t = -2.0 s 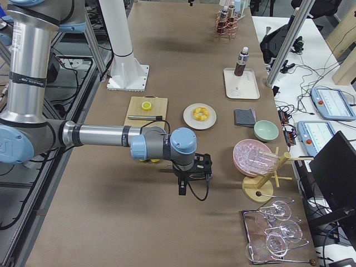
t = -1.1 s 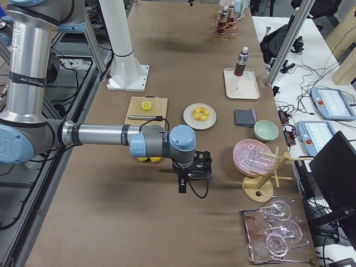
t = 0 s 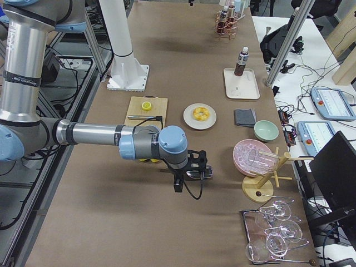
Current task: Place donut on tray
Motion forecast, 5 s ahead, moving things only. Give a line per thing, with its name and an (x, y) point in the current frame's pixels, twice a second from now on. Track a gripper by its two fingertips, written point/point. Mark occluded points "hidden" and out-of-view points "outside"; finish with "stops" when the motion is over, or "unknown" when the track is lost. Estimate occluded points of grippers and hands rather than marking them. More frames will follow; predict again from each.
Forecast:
yellow glazed donut: (201, 114) hidden hidden hidden hidden hidden (201, 113) (202, 110) (206, 106) (217, 99) (225, 94)
round white plate: (200, 116) (200, 116) (200, 116) (200, 116) (200, 116) (200, 116) (200, 115) (201, 113) (205, 108) (214, 101) (222, 95)
robot's right gripper: (182, 168)/(181, 188) (194, 149)/(192, 167) (201, 132)/(197, 146) (201, 128)/(197, 141) (201, 121)/(197, 133) (199, 123)/(194, 133) (197, 125)/(193, 132) (195, 126)/(195, 126) (198, 121)/(198, 121) (207, 111)/(207, 112) (218, 106)/(218, 106)

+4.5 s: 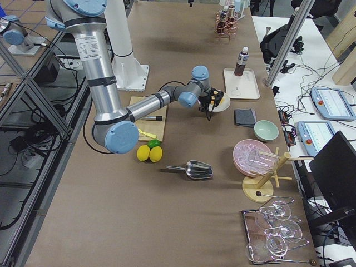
yellow glazed donut: (217, 98) (225, 93) (233, 89) (239, 86) (244, 84) stops
round white plate: (215, 101) (223, 95) (230, 90) (236, 87) (242, 86) stops
robot's right gripper: (208, 111)/(207, 111) (218, 106)/(218, 106) (224, 98)/(223, 98) (229, 94)/(229, 94) (235, 92)/(235, 92) (238, 89)/(235, 92) (236, 87)/(228, 96) (225, 94)/(218, 103) (215, 116)/(211, 128) (202, 145)/(201, 161) (186, 167)/(186, 186)

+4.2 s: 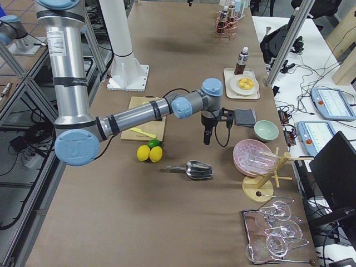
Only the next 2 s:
robot's right gripper: (210, 130)/(207, 144) (193, 159)/(193, 176) (183, 170)/(183, 189) (180, 174)/(180, 193) (180, 176)/(179, 196)

